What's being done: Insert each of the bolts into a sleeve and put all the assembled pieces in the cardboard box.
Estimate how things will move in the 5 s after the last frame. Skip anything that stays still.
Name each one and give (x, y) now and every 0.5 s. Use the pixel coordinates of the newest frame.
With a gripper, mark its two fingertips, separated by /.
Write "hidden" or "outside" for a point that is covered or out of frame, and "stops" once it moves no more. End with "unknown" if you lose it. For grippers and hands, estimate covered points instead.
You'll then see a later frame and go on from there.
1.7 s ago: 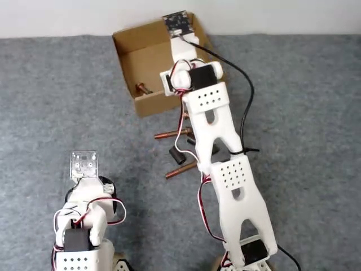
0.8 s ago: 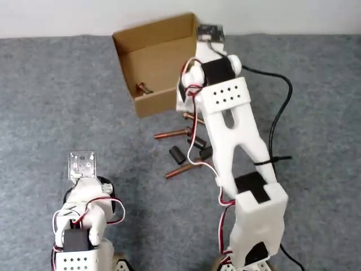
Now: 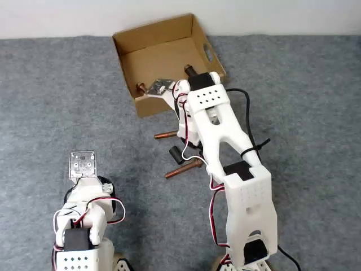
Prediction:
black sleeve: (196, 142) (196, 142) (196, 142) hidden hidden hidden (251, 181) (253, 181) (256, 180) stops
left gripper: (95, 177)/(99, 177) (95, 177)/(99, 177) (95, 177)/(99, 177) (95, 178)/(99, 178) (95, 180)/(99, 179) (95, 180)/(99, 179) (92, 161)/(96, 161) (120, 157)/(131, 158) (157, 158)/(175, 160) (169, 157)/(185, 164) (174, 156)/(188, 169)
right gripper: (187, 145)/(202, 134) (190, 145)/(201, 135) (193, 145)/(201, 136) (201, 144)/(208, 136) (215, 148)/(223, 142) (237, 172)/(248, 169) (241, 181)/(256, 183) (243, 181)/(259, 184) (245, 180)/(262, 184) stops

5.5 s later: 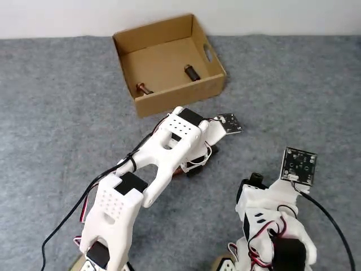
black sleeve: (256, 180) (256, 180) (256, 181) (252, 180) (229, 178) (197, 178) (170, 184) (164, 185) stops
copper bolt: (184, 168) hidden hidden hidden hidden (119, 148) (137, 158) (146, 168) (153, 177) (158, 184) (160, 184)
left gripper: (179, 155)/(190, 174) (184, 161)/(191, 171) (184, 157)/(190, 163) (166, 156)/(172, 160) (129, 155)/(137, 157) (112, 146)/(124, 146) (128, 152)/(140, 150) (137, 160)/(150, 160) (145, 170)/(159, 172) (151, 177)/(168, 185) (148, 177)/(173, 194)
right gripper: (245, 180)/(262, 184) (245, 180)/(262, 184) (245, 181)/(262, 185) (241, 180)/(258, 184) (221, 180)/(236, 180) (190, 183)/(204, 178) (163, 189)/(175, 178) (159, 191)/(170, 178) stops

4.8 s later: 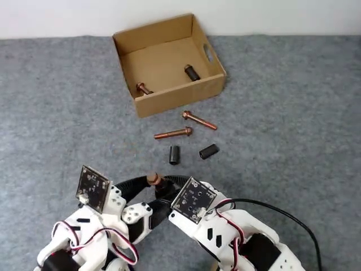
black sleeve: (164, 187) (163, 189) (184, 176) (208, 143) (206, 101) (185, 55) (181, 66) (183, 76) hidden (184, 78) (185, 78)
copper bolt: (159, 183) (161, 186) (182, 172) (208, 138) (205, 96) (185, 50) (180, 64) (183, 75) stops
left gripper: (150, 178)/(174, 196) (146, 176)/(172, 191) (112, 161)/(116, 163) (111, 169)/(115, 169) (112, 172)/(116, 172) (115, 172)/(119, 173) (118, 173)/(122, 173) (114, 172)/(118, 172) (99, 169)/(104, 169) (96, 168)/(100, 168) (96, 168)/(100, 168)
right gripper: (160, 193)/(169, 178) (160, 193)/(169, 178) (177, 179)/(191, 167) (199, 143)/(215, 139) (197, 102)/(212, 100) (179, 57)/(191, 54) (176, 69)/(188, 65) (177, 77)/(192, 72) (182, 80)/(197, 75) (189, 102)/(204, 97) (191, 122)/(211, 120)

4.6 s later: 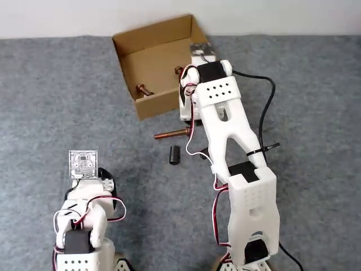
black sleeve: (209, 151) (209, 151) (209, 151) (209, 151) (209, 151) (209, 151) hidden hidden hidden (264, 176) (264, 176)
left gripper: (96, 168)/(100, 168) (96, 168)/(100, 168) (95, 168)/(100, 168) (95, 168)/(100, 168) (95, 168)/(100, 168) (95, 168)/(100, 168) (95, 168)/(100, 168) (95, 168)/(100, 168) (100, 163)/(104, 163) (103, 157)/(108, 157) (110, 147)/(117, 147)
right gripper: (190, 107)/(206, 103) (192, 126)/(213, 125) (193, 144)/(220, 147) (197, 153)/(221, 154) (202, 155)/(218, 151) (209, 156)/(219, 149) (228, 153)/(239, 150) (246, 150)/(258, 151) (251, 165)/(266, 169) (253, 174)/(270, 180) (253, 174)/(270, 180)

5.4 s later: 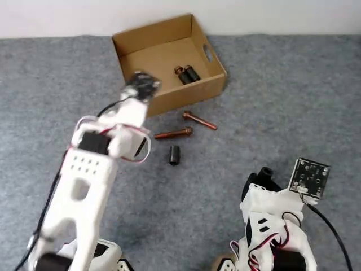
black sleeve: (264, 176) (264, 176) (264, 176) (264, 176) (264, 176) (264, 176) (258, 175) (245, 175) (231, 175) (210, 179) (189, 178)
copper bolt: (174, 133) (174, 133) (174, 133) (174, 133) (174, 133) hidden hidden hidden hidden (144, 140) (139, 142)
left gripper: (131, 129)/(142, 134) (155, 120)/(161, 133) (164, 115)/(172, 130) (171, 121)/(177, 138) (173, 126)/(177, 143) (176, 127)/(179, 139) (172, 130)/(177, 137) (160, 134)/(168, 139) (148, 138)/(159, 142) (137, 141)/(149, 142) (130, 139)/(142, 137)
right gripper: (253, 174)/(270, 180) (253, 174)/(270, 180) (253, 174)/(270, 180) (253, 174)/(270, 180) (253, 174)/(270, 180) (253, 174)/(270, 180) (248, 174)/(265, 179) (235, 175)/(251, 177) (222, 176)/(237, 176) (202, 182)/(217, 178) (182, 182)/(195, 174)

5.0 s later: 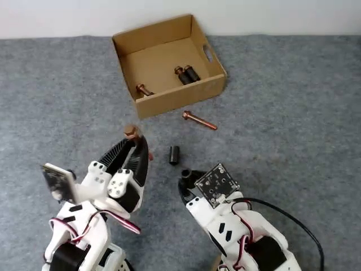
black sleeve: (188, 177) (182, 177) (181, 177) (181, 179) (181, 181) (184, 178) (212, 174) (232, 152) (219, 91) (191, 60) hidden
copper bolt: (139, 142) (157, 152) (166, 157) (172, 171) (178, 178) (182, 176) (211, 170) (232, 148) (218, 87) (190, 55) hidden
left gripper: (130, 138)/(142, 136) (148, 146)/(161, 145) (157, 151)/(170, 149) (164, 167)/(179, 169) (169, 169)/(189, 183) (150, 158)/(175, 168) (118, 149)/(130, 152) (106, 156)/(111, 156) (106, 163)/(111, 163) stops
right gripper: (181, 181)/(193, 173) (175, 181)/(188, 170) (173, 183)/(186, 170) (174, 184)/(186, 171) (174, 185)/(186, 171) (177, 182)/(189, 168) (203, 175)/(219, 169) (221, 153)/(239, 151) (210, 93)/(225, 91) (184, 62)/(197, 59) (169, 66)/(182, 62)

